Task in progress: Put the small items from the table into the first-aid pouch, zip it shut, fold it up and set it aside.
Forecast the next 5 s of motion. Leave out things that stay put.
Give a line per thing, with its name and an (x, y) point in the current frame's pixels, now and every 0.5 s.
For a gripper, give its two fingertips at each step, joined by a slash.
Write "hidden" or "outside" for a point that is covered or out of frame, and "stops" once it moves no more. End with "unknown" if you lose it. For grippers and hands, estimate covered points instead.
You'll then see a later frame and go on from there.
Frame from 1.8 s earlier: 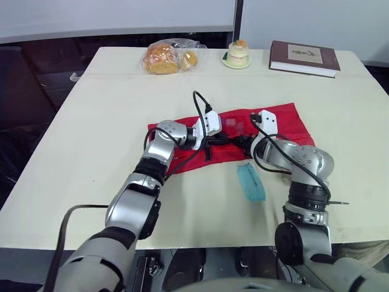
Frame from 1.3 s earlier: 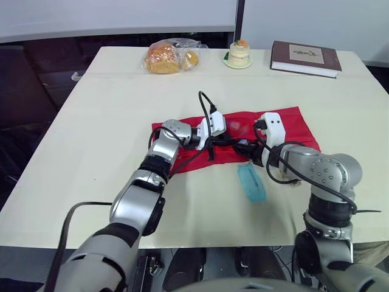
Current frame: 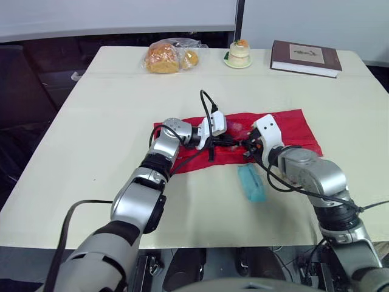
red first-aid pouch: (238, 140) (236, 140) (238, 140) (239, 139) (239, 139) (238, 139) (238, 137) (239, 138) (241, 140) (245, 142) (248, 143)
small clear packet with blue label: (237, 142) hidden (243, 138) (244, 137) (243, 137) (242, 137) (244, 136) (245, 138) (246, 138) hidden hidden
left gripper: (239, 142)/(239, 144) (237, 141)/(237, 142) (239, 139)/(239, 141) (240, 137)/(240, 139) (238, 137)/(238, 139) (237, 136)/(237, 138) (239, 136)/(239, 137) (240, 138)/(240, 140) (242, 140)/(242, 141) (245, 144)/(245, 145) (247, 146)/(247, 148)
right gripper: (239, 141)/(238, 143) (234, 137)/(233, 139) (242, 144)/(240, 146) (308, 152)/(303, 162) (382, 166)/(362, 194) (388, 173)/(373, 200) (341, 175)/(317, 192) (313, 178)/(293, 185) (292, 171)/(282, 173) (268, 156)/(262, 159) (250, 144)/(246, 146)

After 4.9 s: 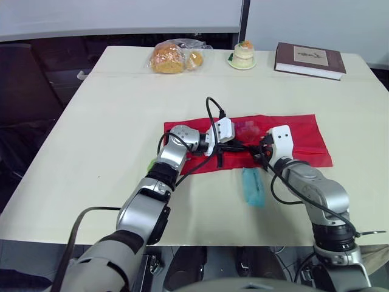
wrapped beige bandage roll: hidden hidden hidden hidden (254, 149) (252, 149) (246, 148) hidden (235, 148) hidden hidden
right gripper: (249, 144)/(246, 147) (252, 141)/(248, 144) (255, 140)/(250, 142) (258, 144)/(251, 147) (264, 149)/(251, 154) (266, 151)/(264, 154) (248, 145)/(246, 148) (239, 146)/(237, 148) (247, 143)/(245, 145) (241, 142)/(239, 145) (238, 142)/(236, 144)

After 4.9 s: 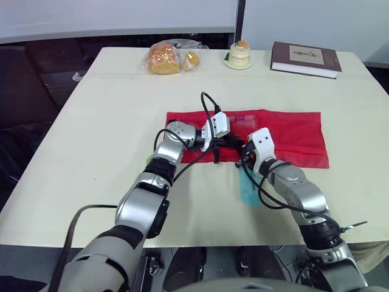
red first-aid pouch: (246, 137) (246, 140) (246, 142) (246, 143) (241, 143) (235, 144) (228, 144) (223, 145) (221, 145) (218, 143) (216, 140)
left gripper: (242, 141)/(242, 143) (244, 143)/(244, 144) (245, 144)/(245, 146) (245, 145)/(245, 147) (239, 145)/(239, 147) (230, 144)/(230, 146) (221, 143)/(221, 145) (211, 130)/(217, 149) (249, 133)/(247, 159) (252, 135)/(251, 153) (255, 137)/(255, 146)
right gripper: (236, 142)/(234, 144) (245, 142)/(243, 144) (253, 142)/(252, 145) (252, 151)/(250, 153) (271, 156)/(263, 163) (306, 157)/(288, 173) (340, 158)/(314, 183) (336, 155)/(309, 181) (339, 169)/(311, 189) (349, 174)/(321, 198) (359, 179)/(331, 207)

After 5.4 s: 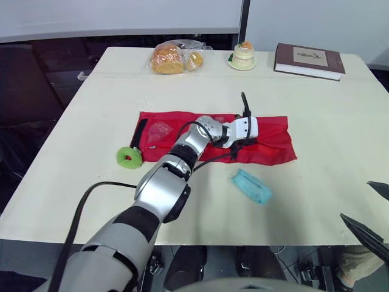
light blue packet: (252, 187) (252, 187) (252, 187) (260, 178) (267, 169) (270, 154) hidden hidden (274, 134) hidden hidden
left gripper: (258, 139)/(258, 141) (252, 136)/(252, 137) (253, 136)/(253, 137) (254, 135)/(254, 137) (255, 134)/(255, 136) (259, 136)/(259, 138) (266, 136)/(266, 137) (271, 135)/(271, 137) (271, 136)/(271, 137) (271, 135)/(272, 139) (268, 136)/(269, 148)
right gripper: (367, 182)/(340, 214) (353, 180)/(335, 217) (294, 177)/(278, 206) (286, 175)/(275, 194) (277, 174)/(272, 181) (277, 159)/(270, 163) (273, 143)/(269, 147) (273, 137)/(269, 140) (274, 142)/(272, 145) (278, 137)/(273, 141) (303, 152)/(290, 158)

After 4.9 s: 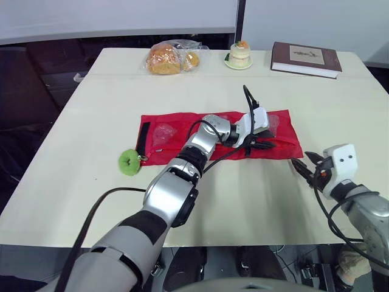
red first-aid pouch: (217, 136) (216, 136) (228, 139) (262, 149) (286, 156) (286, 156) (286, 156) (288, 155) (295, 153) (299, 152) (293, 150)
left gripper: (275, 136)/(276, 145) (239, 135)/(240, 156) (212, 136)/(213, 165) (201, 140)/(205, 169) (193, 138)/(200, 160) (191, 139)/(200, 146) (206, 147)/(208, 149) (212, 149)/(212, 151) (220, 146)/(220, 148) (225, 144)/(225, 146) (218, 144)/(218, 147)
right gripper: (305, 152)/(291, 159) (297, 152)/(284, 157) (306, 157)/(297, 160) (346, 172)/(342, 174) (365, 171)/(354, 182) (334, 149)/(315, 177) (302, 148)/(289, 183) (277, 154)/(267, 189) (242, 163)/(236, 195) (221, 169)/(219, 196) (259, 161)/(256, 173)

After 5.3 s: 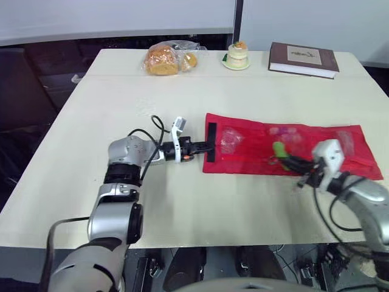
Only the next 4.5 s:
red first-aid pouch: (290, 149) (267, 144) (260, 144) (247, 143) (250, 143) (246, 143) (239, 142) (240, 145) (241, 147) (238, 148)
left gripper: (214, 145)/(214, 147) (194, 144)/(194, 147) (186, 146)/(186, 148) (173, 142)/(173, 145) (181, 122)/(190, 139) (218, 126)/(216, 155) (218, 121)/(218, 151) (219, 116)/(220, 147) (217, 113)/(220, 143) (206, 115)/(213, 142)
right gripper: (281, 156)/(279, 159) (367, 155)/(364, 158) (383, 157)/(370, 161) (370, 166)/(345, 167) (341, 166)/(323, 165) (324, 155)/(320, 156) (313, 152)/(309, 153) (295, 152)/(292, 154) (276, 151)/(272, 158) (255, 151)/(246, 175)

